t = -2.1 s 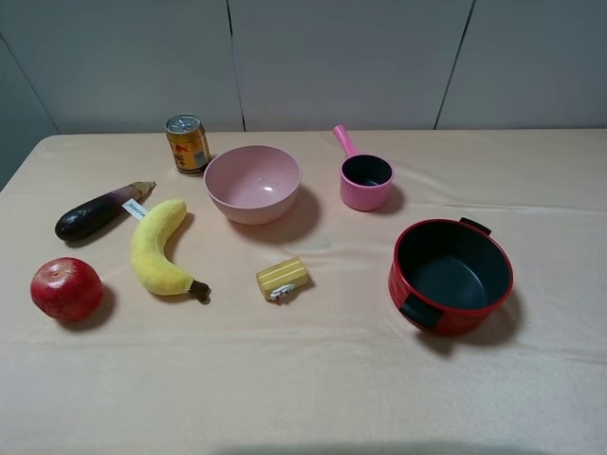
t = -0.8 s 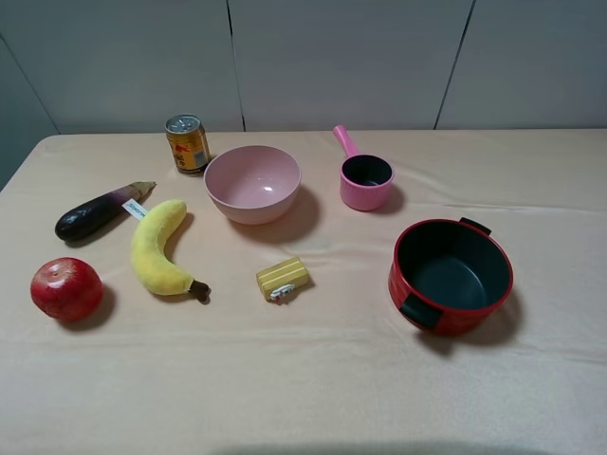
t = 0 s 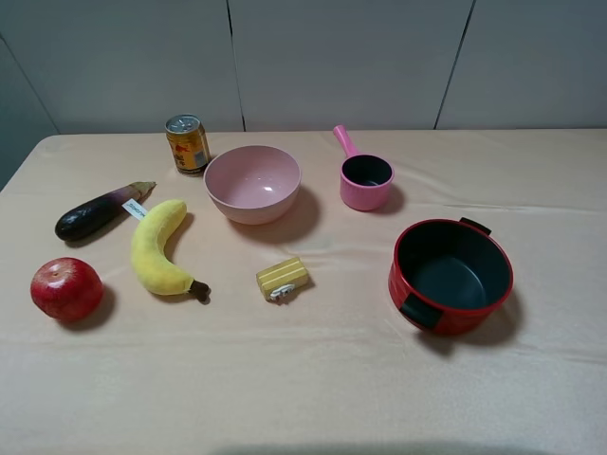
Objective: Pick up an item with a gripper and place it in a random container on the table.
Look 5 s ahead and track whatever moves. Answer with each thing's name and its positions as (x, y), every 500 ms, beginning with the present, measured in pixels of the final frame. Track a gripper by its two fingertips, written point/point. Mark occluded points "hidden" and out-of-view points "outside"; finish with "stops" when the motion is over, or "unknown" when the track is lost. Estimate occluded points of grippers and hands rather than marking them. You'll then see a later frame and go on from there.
black robot gripper: outside outside outside outside outside outside outside outside (19, 48)/(92, 64) (62, 57)/(132, 75) (106, 68)/(171, 85)

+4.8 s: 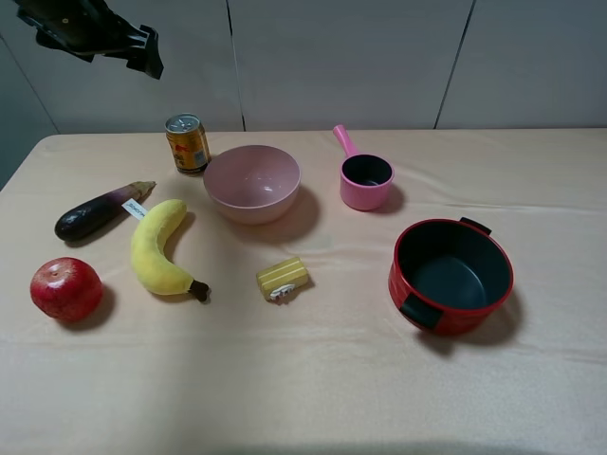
gold drink can: (188, 145) (188, 145) (188, 145) (188, 145) (188, 145) (188, 145) (188, 145) (190, 147) (191, 148) (186, 132) (178, 104)
black robot gripper: (91, 62)/(158, 79) (128, 79)/(188, 96) (136, 109)/(192, 127) (143, 133)/(196, 153) (160, 140)/(209, 159) (170, 147)/(216, 165) (172, 149)/(210, 164) (176, 150)/(209, 163) (176, 150)/(209, 163) (169, 134)/(205, 148) (160, 105)/(201, 120)

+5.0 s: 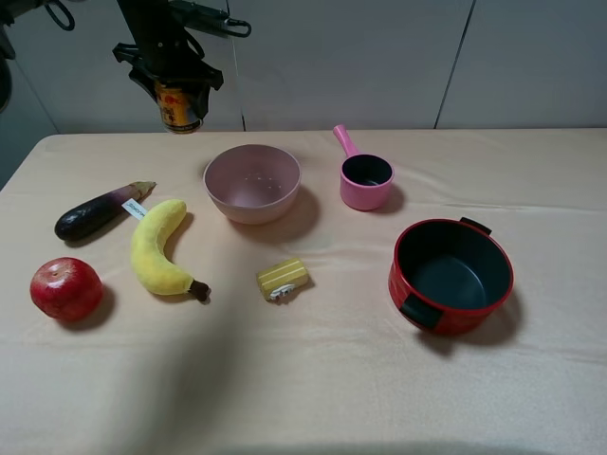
gold drink can: (177, 101) (215, 97) (261, 103) (315, 119) (365, 148) (413, 181) (456, 216) (450, 238) (450, 243) (443, 260) (442, 264)
black robot gripper: (159, 102)/(201, 118) (197, 98)/(239, 114) (242, 103)/(284, 123) (296, 118)/(337, 142) (345, 143)/(387, 173) (391, 173)/(436, 210) (432, 203)/(478, 247) (428, 224)/(470, 268) (429, 230)/(469, 273) (423, 245)/(462, 288) (423, 249)/(461, 292)

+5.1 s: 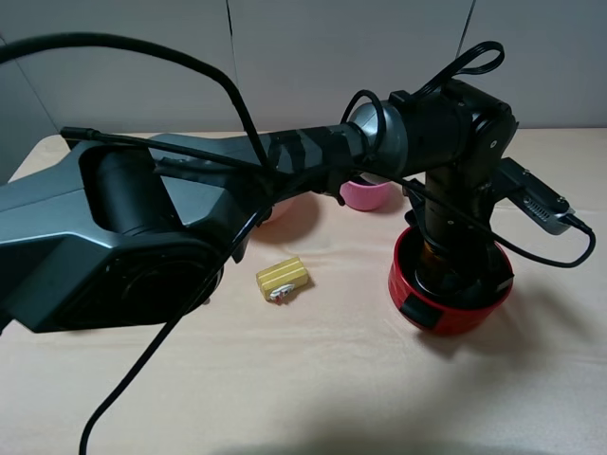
black robot gripper: (424, 249)/(462, 292) (420, 244)/(477, 301) (419, 242)/(480, 301) (418, 242)/(479, 301) (418, 242)/(479, 301) (420, 240)/(481, 300) (438, 212)/(495, 265) (439, 190)/(502, 250) (457, 132)/(540, 195) (414, 102)/(508, 171) (261, 126)/(352, 203)

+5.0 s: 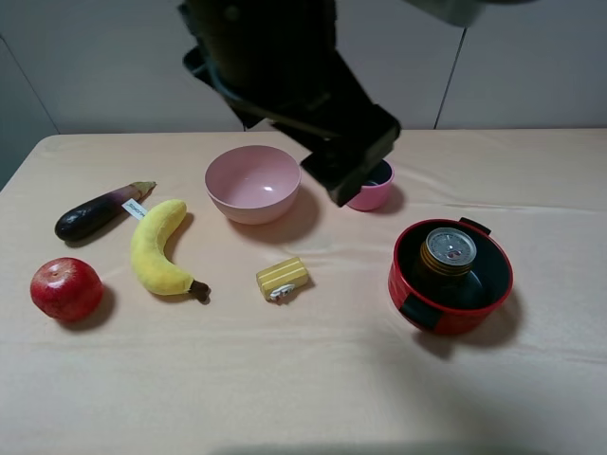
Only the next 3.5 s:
black robot gripper: (249, 128)/(340, 206) (138, 302)/(194, 292) (9, 444)/(92, 399) (0, 431)/(64, 378) outside outside outside outside

